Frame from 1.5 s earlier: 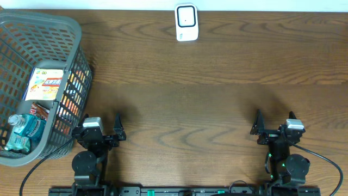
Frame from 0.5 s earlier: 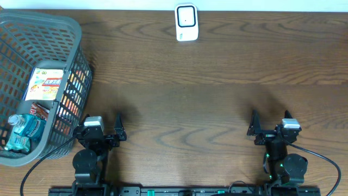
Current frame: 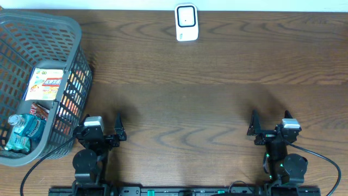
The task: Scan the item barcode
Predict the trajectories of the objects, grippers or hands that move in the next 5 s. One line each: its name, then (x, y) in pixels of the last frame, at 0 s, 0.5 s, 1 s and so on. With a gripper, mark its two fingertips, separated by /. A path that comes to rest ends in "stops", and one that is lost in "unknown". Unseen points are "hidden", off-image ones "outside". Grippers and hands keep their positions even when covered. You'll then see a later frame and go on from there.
robot's left gripper: (89, 117)/(117, 113) (89, 117)/(117, 113) (92, 117)/(119, 114) (91, 116)/(119, 113) (93, 107)/(121, 105) (107, 106)/(133, 105) (91, 85)/(121, 81) (49, 67)/(77, 45) outside/(10, 74) outside/(14, 91) outside/(33, 105)

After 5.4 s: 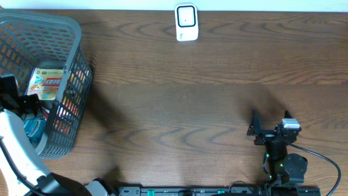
blue mouthwash bottle: (28, 126) (28, 126) (28, 126) (29, 125) (29, 119) (8, 84) (33, 52) (128, 71) (164, 95) (159, 94) (162, 79)
robot's left gripper: outside/(34, 108) (3, 126)/(35, 113) (16, 130)/(45, 116) (27, 127)/(40, 119) (26, 122)/(34, 116) outside (11, 56)/(17, 48) (119, 64)/(128, 62) (160, 82)/(169, 84) (156, 85)/(163, 91) (162, 69)/(168, 76)

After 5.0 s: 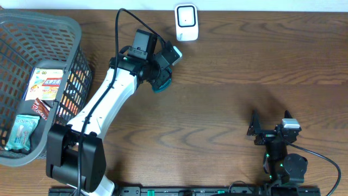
robot's left gripper: (162, 69)/(168, 76) (163, 76)/(168, 82) (161, 71)/(175, 85) (155, 63)/(176, 78) (128, 52)/(160, 70) (31, 48)/(79, 38) outside/(2, 44) outside/(9, 63) outside/(10, 56) outside/(13, 58) outside/(2, 60)

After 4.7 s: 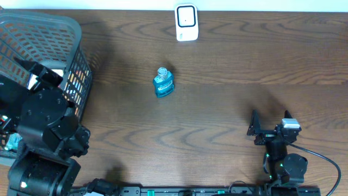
red-orange snack bar: hidden hidden (50, 116) (50, 116) (50, 116) (50, 116) (50, 116) (49, 114) (44, 106) (33, 89) (28, 82)
robot's left gripper: outside/(17, 62) outside outside/(4, 63) (25, 113)/(42, 88) (35, 125)/(51, 102) (38, 132)/(50, 108) (39, 130)/(50, 106) (47, 118)/(48, 117) (28, 104)/(28, 103) (18, 84)/(19, 83) (13, 76)/(14, 75)

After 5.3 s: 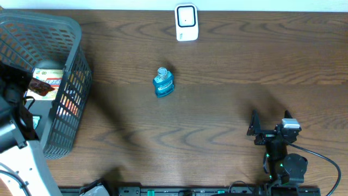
red-orange snack bar: (25, 79) (35, 55) (116, 69) (172, 86) (184, 99) (193, 102) (196, 104) (196, 106) stops
robot's left gripper: (9, 73)/(9, 71) (37, 51)/(38, 50) (132, 61)/(133, 61) (179, 83)/(180, 83) (188, 96)/(189, 96) (197, 100)/(198, 101) (194, 100)/(196, 101) (189, 92)/(202, 100) (199, 92)/(199, 92) (197, 100)/(197, 100) (194, 107)/(195, 108)

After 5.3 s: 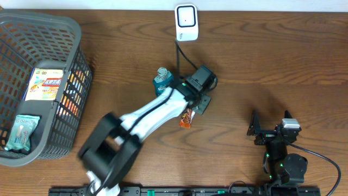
robot's left gripper: (197, 100)/(198, 100) (187, 95)/(188, 95) (183, 104)/(184, 104) (186, 112)/(186, 112) (190, 107)/(190, 107) (193, 99)/(193, 100) (182, 85)/(183, 86) (184, 88)/(185, 88) (189, 101)/(190, 102) (192, 106)/(193, 106) (201, 87)/(202, 88)

